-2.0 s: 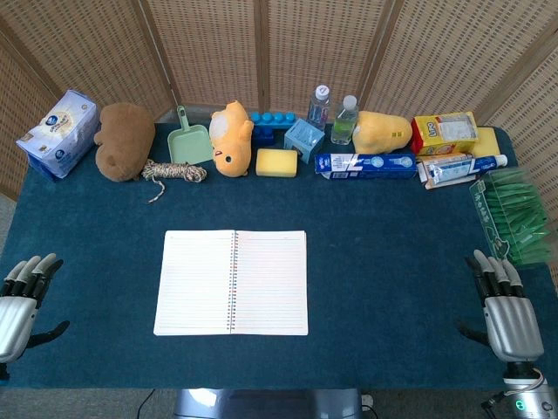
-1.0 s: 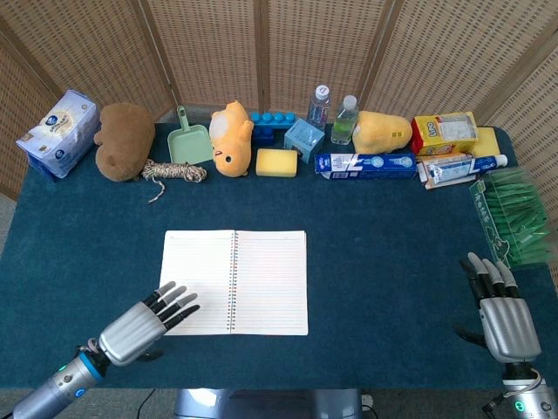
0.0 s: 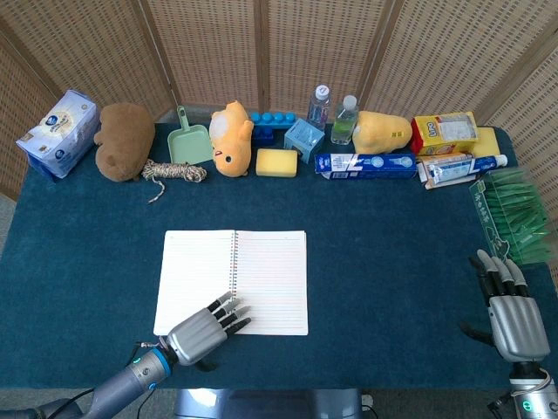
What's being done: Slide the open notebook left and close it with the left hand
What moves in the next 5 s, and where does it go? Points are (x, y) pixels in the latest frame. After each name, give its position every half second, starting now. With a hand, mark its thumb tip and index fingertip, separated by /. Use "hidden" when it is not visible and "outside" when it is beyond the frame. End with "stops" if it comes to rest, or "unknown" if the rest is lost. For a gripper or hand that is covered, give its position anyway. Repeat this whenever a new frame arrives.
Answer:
white spiral notebook: (233, 282) (232, 282) (218, 281) (199, 282) (180, 293) (171, 299) (171, 299) (171, 299) (163, 300) (146, 303) (137, 310)
left hand: (216, 366)/(251, 319) (218, 368)/(249, 323) (197, 370)/(228, 321) (165, 374)/(194, 323) (132, 388)/(161, 333) (125, 390)/(153, 332) (150, 385)/(179, 327) (180, 386)/(211, 333) (169, 395)/(200, 339) (145, 407)/(174, 349) (127, 416)/(156, 364)

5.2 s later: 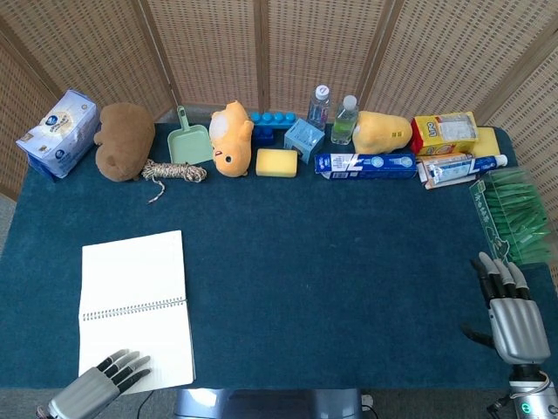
white spiral notebook: (134, 312) (134, 312) (133, 316) (129, 330) (128, 338) stops
left hand: (120, 417)/(150, 371) (117, 417)/(148, 367) (124, 417)/(154, 361) (118, 417)/(149, 378) (113, 417)/(146, 384) (102, 417)/(138, 385) (86, 417)/(127, 401) (72, 417)/(114, 410) (72, 417)/(113, 404) (86, 417)/(130, 411) (97, 417)/(139, 404)
right hand: (462, 327)/(471, 260) (461, 327)/(469, 260) (461, 327)/(470, 260) (460, 327)/(470, 260) (460, 328)/(468, 261) (457, 328)/(465, 262) stops

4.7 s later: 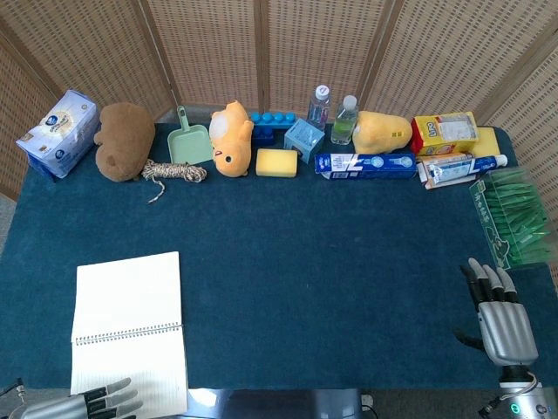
white spiral notebook: (128, 338) (128, 338) (128, 338) (129, 337) (132, 335) (132, 335) (132, 335) (135, 333) (138, 330) (140, 315) (140, 297)
left hand: (92, 417)/(136, 417) (100, 417)/(141, 395) (85, 417)/(121, 394) (81, 417)/(114, 405) (91, 417)/(125, 402) (94, 417)/(128, 395) (97, 417)/(132, 395) (102, 417)/(137, 400) (104, 417)/(139, 393) (98, 390)/(132, 352) (94, 360)/(116, 313)

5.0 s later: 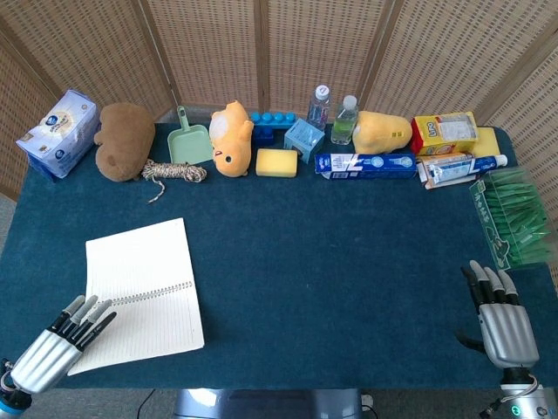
white spiral notebook: (140, 297) (138, 276) (136, 247) (136, 239) (135, 240) (136, 239) (139, 238) stops
left hand: (94, 360)/(116, 313) (86, 335)/(95, 279) (82, 294)/(71, 240) (66, 258)/(55, 219) (61, 242)/(52, 203) (73, 232)/(70, 194) (88, 228)/(92, 192) (110, 233)/(121, 199) (119, 248)/(132, 214) (110, 259)/(119, 217) (106, 265)/(111, 219)

